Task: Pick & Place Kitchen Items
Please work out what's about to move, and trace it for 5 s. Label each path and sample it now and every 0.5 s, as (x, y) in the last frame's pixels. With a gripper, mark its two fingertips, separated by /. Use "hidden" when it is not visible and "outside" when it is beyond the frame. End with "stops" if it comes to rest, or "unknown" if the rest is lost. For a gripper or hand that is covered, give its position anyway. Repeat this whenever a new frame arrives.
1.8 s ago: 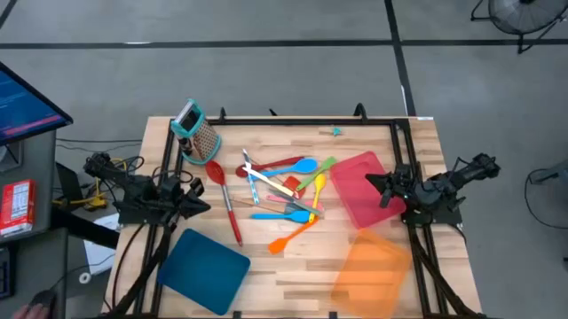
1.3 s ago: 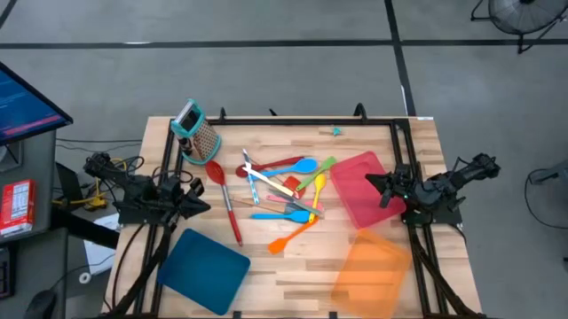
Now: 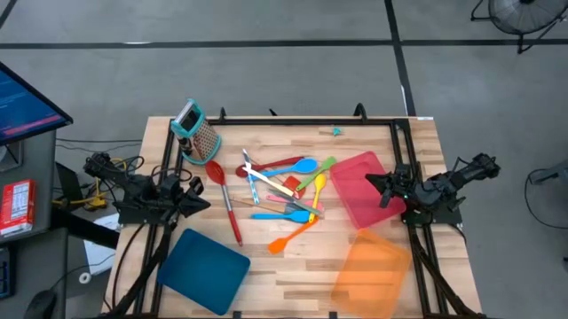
robot's left gripper: (210, 207)/(210, 207) (207, 197)/(207, 197) (200, 168)/(200, 168) (235, 185)/(235, 186) (246, 190)/(242, 200) (254, 182)/(257, 187) (233, 196)/(241, 200) (226, 201)/(240, 205) (220, 206)/(236, 205) (222, 209)/(236, 207) (220, 210)/(226, 209)

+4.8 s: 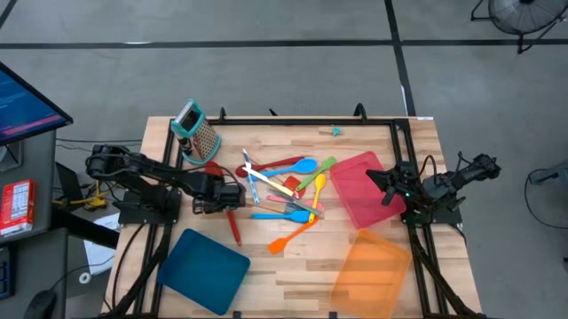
red slotted spoon: (225, 200) (236, 197) (247, 193) (254, 188) (243, 175) (235, 178) (231, 208) (227, 237) (196, 246) (170, 254) (163, 262)
robot's left gripper: (219, 211)/(229, 210) (224, 208)/(225, 207) (243, 197)/(244, 197) (265, 193)/(266, 192) (258, 179)/(258, 179) (224, 183)/(223, 182) (223, 188)/(221, 187) (227, 249)/(226, 249) (203, 257)/(203, 257) (157, 263)/(157, 264) (148, 271)/(148, 272)

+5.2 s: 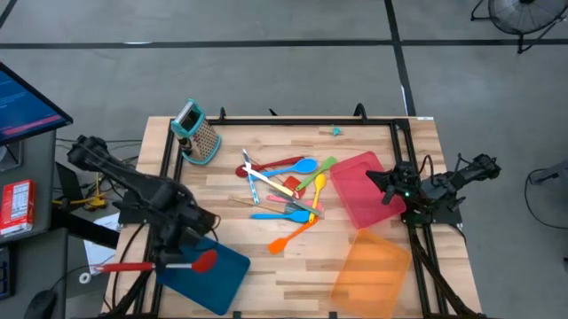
red slotted spoon: (161, 265) (171, 268) (181, 271) (198, 261) (201, 261) (196, 260) (195, 258) (197, 261) (200, 265) stops
dark teal tray: (204, 271) (204, 271) (204, 271) (209, 266) (210, 266) (210, 265) stops
robot's left gripper: (157, 274)/(157, 275) (166, 276)/(166, 277) (175, 278)/(175, 279) (191, 269)/(191, 269) (195, 266)/(195, 267) (188, 266)/(188, 267) (187, 264)/(187, 266) (187, 265)/(186, 272) (197, 260)/(196, 270) (259, 177)/(261, 186) (260, 190)/(269, 195)

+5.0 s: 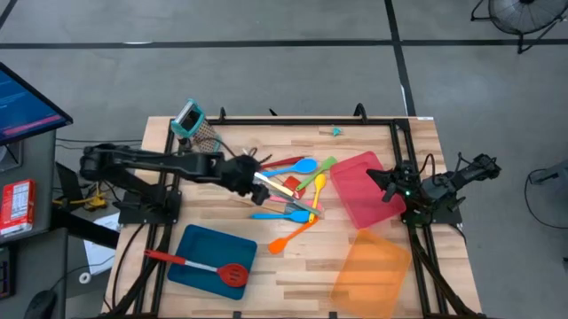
knife with blue patterned handle: (250, 177) (250, 177) (250, 177) (250, 177) (252, 174) (251, 162) (250, 149) (245, 142) (250, 152) (275, 163) (277, 164)
robot's left gripper: (260, 190)/(269, 195) (245, 179)/(257, 182) (247, 185)/(259, 188) (249, 187)/(259, 188) (256, 182)/(256, 182) (259, 178)/(260, 178) (259, 160)/(259, 160) (242, 160)/(242, 160) (248, 168)/(247, 168) (275, 183)/(274, 183) (274, 184)/(273, 184)
robot's right gripper: (367, 169)/(367, 169) (367, 170)/(367, 170) (367, 170)/(367, 170) (367, 170)/(367, 170) (367, 170)/(367, 170) (367, 170)/(367, 170) (369, 165)/(369, 165) (372, 158)/(372, 158) (374, 155)/(375, 153) (370, 146)/(372, 139) (327, 141)/(326, 128)

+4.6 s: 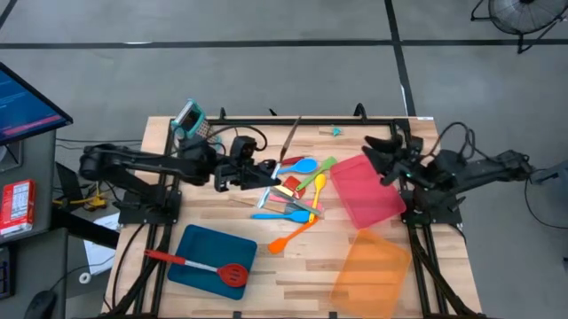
knife with blue patterned handle: (279, 163) (277, 164) (277, 163) (279, 159) (282, 154) (288, 147) (296, 137) (315, 134) (347, 139) (381, 164) (386, 183)
robot's left gripper: (277, 183)/(276, 183) (274, 184)/(273, 184) (274, 182)/(273, 182) (277, 178)/(276, 179) (281, 169)/(280, 170) (282, 168)/(281, 169) (286, 164)/(280, 166) (292, 160)/(285, 163) (295, 158)/(291, 161) stops
robot's right gripper: (361, 146)/(364, 138) (317, 140)/(316, 126) (290, 147)/(283, 132) (291, 141)/(284, 125) (287, 141)/(281, 128) (284, 138)/(284, 137) (296, 123)/(296, 123) (323, 118)/(323, 118) (346, 127)/(346, 127) (382, 154)/(382, 154) (381, 178)/(381, 178)

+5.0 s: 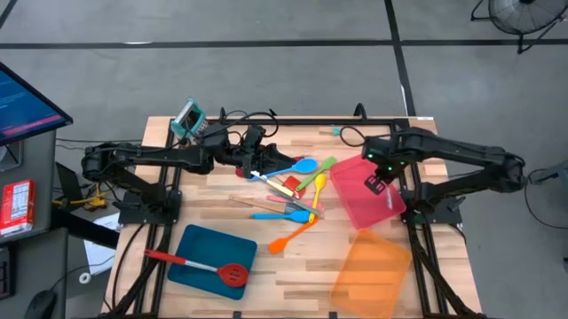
knife with blue patterned handle: (386, 183) (376, 189) (367, 189) (363, 187) (360, 191) stops
robot's left gripper: (296, 162)/(292, 165) (296, 162)/(292, 165) (296, 161)/(292, 165) (296, 161)/(292, 165) (293, 174)/(293, 181) (282, 175)/(282, 188) (282, 180)/(281, 195) (281, 177)/(279, 191) (279, 181)/(278, 193) (278, 184)/(278, 187) (278, 180)/(278, 181)
robot's right gripper: (381, 178)/(381, 178) (368, 180)/(368, 180) (354, 179)/(354, 179) (351, 177)/(352, 176) (351, 176)/(356, 170) (357, 169)/(365, 160) (361, 176)/(369, 168) (357, 178)/(365, 170) stops

